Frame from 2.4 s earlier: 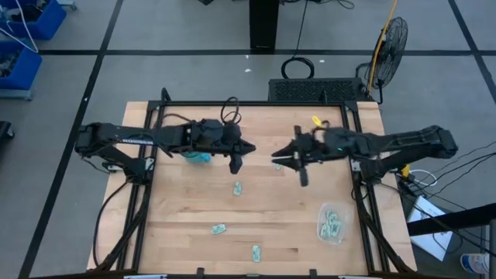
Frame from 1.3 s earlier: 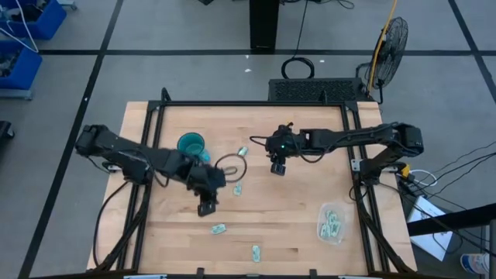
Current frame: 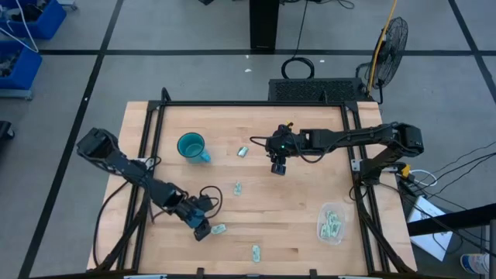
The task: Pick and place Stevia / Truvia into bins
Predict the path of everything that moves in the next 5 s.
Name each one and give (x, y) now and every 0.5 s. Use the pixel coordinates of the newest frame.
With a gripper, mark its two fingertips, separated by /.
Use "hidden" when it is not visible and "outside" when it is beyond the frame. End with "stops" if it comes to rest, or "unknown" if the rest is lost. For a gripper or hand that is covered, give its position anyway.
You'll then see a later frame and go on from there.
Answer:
green sweetener packet: (219, 229) (219, 229) (218, 229) (218, 230) (220, 231) (221, 230) (221, 230) (227, 223) (252, 188) (256, 179) (255, 180)
robot's left gripper: (208, 223)/(211, 229) (209, 228)/(212, 234) (210, 228)/(212, 232) (213, 227)/(213, 227) (220, 219)/(220, 219) (215, 220)/(218, 226) (217, 224)/(218, 227) (227, 218)/(227, 218) (251, 180)/(251, 180) (253, 174)/(253, 174) (253, 174)/(253, 174)
robot's right gripper: (267, 154)/(269, 147) (266, 154)/(268, 146) (264, 153)/(266, 146) (263, 158)/(265, 152) (261, 184)/(263, 179) (261, 183)/(262, 178) (260, 183)/(262, 178) (259, 186)/(261, 181) (255, 187)/(256, 182) stops

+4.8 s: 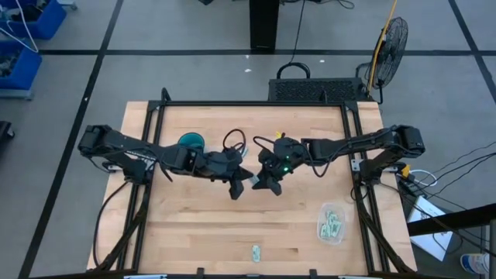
green sweetener packet: (255, 181) (255, 180) (256, 179) (274, 183) hidden hidden hidden hidden (327, 228) stops
robot's left gripper: (253, 174)/(253, 174) (253, 174)/(253, 174) (254, 177)/(255, 179) (254, 170)/(256, 177) (255, 160)/(258, 168) (255, 156)/(258, 163) (255, 148)/(258, 154) (255, 147)/(258, 154) (255, 152)/(259, 158) (249, 161)/(253, 167) (250, 165)/(254, 171)
robot's right gripper: (253, 187)/(253, 182) (253, 186)/(253, 184) (253, 184)/(253, 184) (263, 183)/(263, 183) (340, 193)/(341, 192) (330, 214)/(330, 214) (328, 224)/(328, 224) (327, 228)/(329, 226) (329, 230)/(331, 229) (289, 179)/(291, 178) (277, 166)/(282, 160)

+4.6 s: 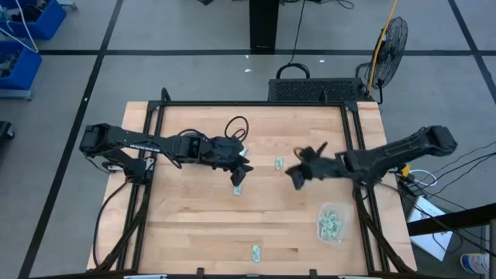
green sweetener packet: (279, 162) (279, 162) (279, 162) (279, 163) (283, 174) (328, 215) (328, 216) stops
robot's left gripper: (249, 162)/(253, 168) (250, 166)/(254, 172) (250, 165)/(254, 172) (250, 165)/(254, 172) (250, 165)/(253, 172) (250, 162)/(254, 169) (250, 162)/(254, 169) (250, 162)/(254, 169) (249, 165)/(253, 171) (223, 171)/(228, 176) (222, 180)/(227, 186)
robot's right gripper: (286, 171)/(288, 169) (277, 167)/(282, 161) (279, 162)/(285, 157) (277, 163)/(278, 163) (277, 173)/(277, 173) (337, 228)/(337, 228) (332, 220)/(332, 218) (301, 216)/(301, 213) (282, 147)/(283, 140) (253, 142)/(256, 136) (262, 156)/(265, 152)

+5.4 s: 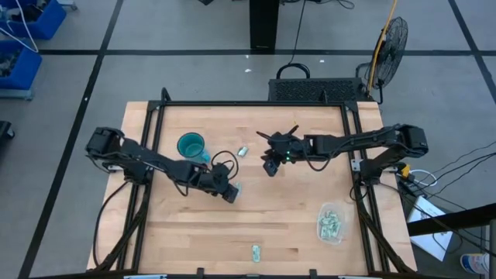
green sweetener packet: (238, 188) (239, 189) (240, 186) (242, 182) (247, 173) (250, 165) (250, 164) (269, 183) (299, 215) (318, 234) hidden
robot's left gripper: (230, 190)/(236, 193) (233, 194)/(239, 197) (235, 191)/(236, 191) (238, 188)/(238, 188) (246, 180)/(246, 180) (247, 172)/(247, 172) (247, 171)/(247, 171) (247, 171)/(248, 173) (244, 175)/(247, 179) (244, 174)/(246, 178) (244, 171)/(246, 174)
robot's right gripper: (262, 156)/(265, 152) (258, 155)/(261, 150) (256, 155)/(259, 150) (258, 178)/(259, 174) (251, 168)/(252, 166) (251, 164)/(251, 162) (251, 161)/(251, 161) (252, 162)/(252, 162) (271, 202)/(271, 202) (315, 225)/(315, 225) (330, 220)/(330, 220)

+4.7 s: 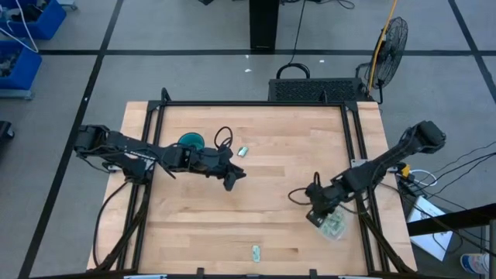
robot's left gripper: (244, 171)/(246, 175) (244, 171)/(246, 174) (243, 168)/(246, 172) (241, 165)/(245, 168) (239, 156)/(243, 158) (235, 152)/(239, 155) (237, 148)/(245, 153) (239, 147)/(247, 153) (240, 150)/(245, 153) (251, 155)/(253, 156) (267, 147)/(267, 147)
robot's right gripper: (314, 217)/(314, 217) (340, 214)/(340, 214) (340, 211)/(342, 208) (304, 195)/(306, 192) (282, 164)/(284, 160) (280, 154)/(283, 151) (280, 154)/(282, 151) (280, 154)/(282, 151) (280, 154)/(283, 151) (282, 157)/(284, 154) (268, 156)/(269, 157)

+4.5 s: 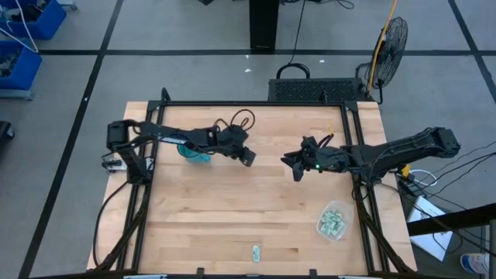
green sweetener packet: hidden hidden hidden (266, 151) (267, 155) (268, 158) hidden hidden (263, 171) (288, 199) (321, 215)
robot's left gripper: (251, 155)/(253, 156) (267, 147)/(267, 147) (265, 151)/(266, 152) (265, 152)/(266, 153) (266, 157)/(267, 158) (266, 161)/(267, 162) (266, 164)/(267, 165) (267, 162)/(268, 164) (266, 157)/(268, 159) (266, 151)/(268, 153) (266, 151)/(267, 153)
robot's right gripper: (282, 157)/(284, 154) (268, 156)/(269, 157) (262, 152)/(262, 153) (262, 159)/(261, 160) (261, 157)/(261, 158) (262, 158)/(261, 158) (262, 159)/(261, 160) (262, 160)/(261, 160) (261, 168)/(261, 168) (274, 200)/(274, 200) (336, 218)/(336, 218)

